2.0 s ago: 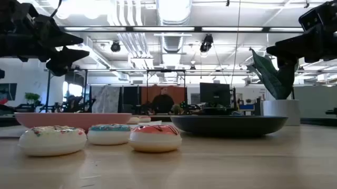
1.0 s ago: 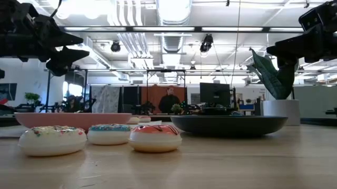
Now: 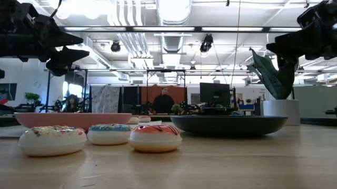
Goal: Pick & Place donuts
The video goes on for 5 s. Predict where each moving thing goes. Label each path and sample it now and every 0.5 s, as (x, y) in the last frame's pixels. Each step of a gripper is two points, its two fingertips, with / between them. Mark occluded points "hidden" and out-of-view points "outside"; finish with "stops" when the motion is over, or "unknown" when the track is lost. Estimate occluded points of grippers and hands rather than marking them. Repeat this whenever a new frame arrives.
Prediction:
robot's right gripper: (273, 42)/(267, 48) (261, 47)/(261, 57) (257, 48)/(257, 57) (253, 55)/(254, 64) (258, 64)/(260, 77) (312, 74)/(315, 86) outside outside outside (297, 83)/(298, 83) (237, 104)/(237, 104)

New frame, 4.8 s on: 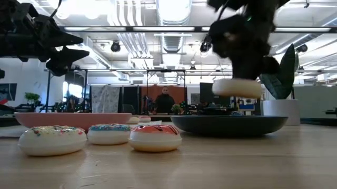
large pink-iced donut: (237, 88) (239, 101) (241, 114) (242, 119) stops
large white sprinkled donut: hidden hidden hidden hidden hidden hidden (270, 59) (226, 100) (216, 112) stops
robot's left gripper: (87, 57)/(83, 47) (87, 57)/(83, 47) (87, 57)/(83, 47) (87, 57)/(83, 47) (87, 57)/(83, 47) (87, 57)/(83, 47) (87, 57)/(83, 47) (87, 57)/(83, 47) (87, 57)/(83, 47) (87, 57)/(83, 47) (90, 56)/(89, 43)
robot's right gripper: (238, 97)/(239, 97) (247, 119)/(248, 120) (250, 99)/(258, 105) outside outside outside (261, 70)/(261, 70) (227, 104)/(232, 106) (220, 100)/(230, 104) (219, 75)/(224, 82) (219, 73)/(225, 79)

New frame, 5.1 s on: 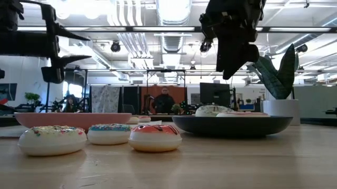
large purple drizzled donut: hidden hidden hidden hidden hidden hidden (68, 69) (154, 66) (208, 94) (213, 103) (193, 104)
robot's left gripper: (90, 57)/(90, 45) (80, 47)/(81, 32) (8, 46)/outside outside outside outside outside (168, 68)/(168, 68) (214, 98)/(214, 97) (200, 100)/(207, 95) (171, 74)/(176, 70)
robot's right gripper: (219, 73)/(225, 79) (223, 75)/(227, 80) (231, 78)/(232, 82) (229, 80)/(229, 83) (229, 81)/(229, 84) (229, 78)/(229, 81) (240, 55)/(241, 58) (251, 54)/(253, 58) (260, 45)/(261, 49) (262, 50)/(263, 53) (262, 51)/(263, 54)

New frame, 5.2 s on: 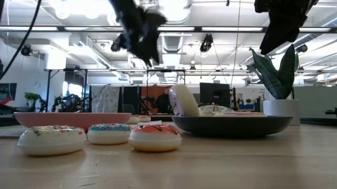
large white sprinkled donut: (215, 113) (215, 113) (215, 113) (215, 113) (215, 113) (217, 113) (220, 113) (223, 113) stops
large purple drizzled donut: (184, 104) (181, 107) (181, 107) (181, 107) (181, 107) (184, 108) (192, 109) (199, 107) (198, 78) (198, 75) (201, 97)
black plate: (232, 127) (232, 127) (232, 127) (232, 127) (232, 127) (234, 127) (237, 127) (240, 127) stops
robot's left gripper: (151, 67)/(157, 65) (131, 91)/(134, 88) (153, 76)/(147, 83) (162, 86)/(151, 95) (171, 80)/(162, 89) (172, 98)/(162, 108) (181, 96)/(172, 107) (186, 98)/(185, 98) (183, 53)/(183, 53) (191, 62)/(191, 62) (188, 87)/(188, 87)
robot's right gripper: (261, 50)/(261, 54) (259, 46)/(261, 51) (258, 60)/(260, 64) (260, 62)/(261, 66) (259, 59)/(261, 64) (259, 60)/(261, 64) (258, 60)/(261, 64) (258, 59)/(261, 64) (259, 55)/(261, 60) (260, 40)/(262, 45) (259, 47)/(261, 51)

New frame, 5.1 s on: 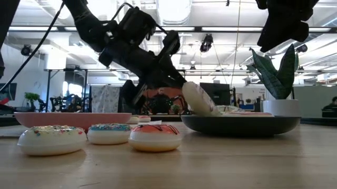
large pink-iced donut: (247, 119) (247, 119) (255, 119) (270, 119) (270, 119) (281, 119) (287, 119) stops
large white sprinkled donut: (225, 113) (225, 113) (227, 113) (230, 113) (230, 113) (233, 113) (236, 113) hidden hidden hidden hidden
large purple drizzled donut: (201, 101) (196, 103) (215, 97) (218, 105) (231, 80) (243, 91) (243, 103) (241, 106) stops
black plate: (241, 127) (241, 127) (247, 127) (259, 127) (259, 127) (270, 127) (276, 127) stops
robot's left gripper: (188, 87)/(188, 87) (187, 89)/(187, 89) (202, 86)/(202, 86) (199, 98)/(199, 97) (214, 67)/(214, 67) (224, 80)/(224, 80) (214, 104)/(219, 96) (204, 94)/(212, 85) (152, 80)/(158, 77) (131, 102)/(136, 102) (139, 115)/(144, 115)
robot's right gripper: (259, 47)/(261, 52) (259, 48)/(261, 52) (258, 48)/(261, 52) (258, 48)/(261, 52) (261, 51)/(264, 54) (262, 51)/(264, 54) (262, 51)/(265, 55) (264, 52)/(266, 56) (264, 52)/(267, 56) (263, 54)/(267, 57) (261, 55)/(266, 59)

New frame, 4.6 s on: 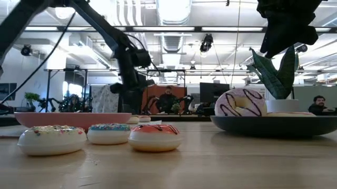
small red-iced donut: (144, 119) (144, 119) (141, 119) (113, 104) (81, 98) (70, 107) (64, 110) (63, 104) (65, 99) (66, 94) (66, 95)
pink plate: (73, 121) (73, 121) (70, 121) (70, 121) (70, 121) (70, 121) (63, 121) (58, 121) stops
robot's left gripper: (134, 107)/(139, 106) (139, 116)/(144, 116) (136, 119)/(138, 119) (135, 89)/(135, 88) (81, 98)/(81, 98) (57, 116)/(58, 115) (58, 110)/(62, 110) (61, 104)/(66, 103) (66, 95)/(71, 92) (65, 95)/(69, 92) (65, 96)/(68, 93)
robot's right gripper: (262, 54)/(266, 58) (261, 55)/(266, 59) (261, 55)/(266, 59) (261, 55)/(266, 59) (256, 58)/(260, 61) (247, 53)/(251, 57) (246, 53)/(250, 57) (214, 41)/(219, 48) (146, 58)/(147, 61) (87, 66)/(88, 67) (73, 75)/(74, 77)

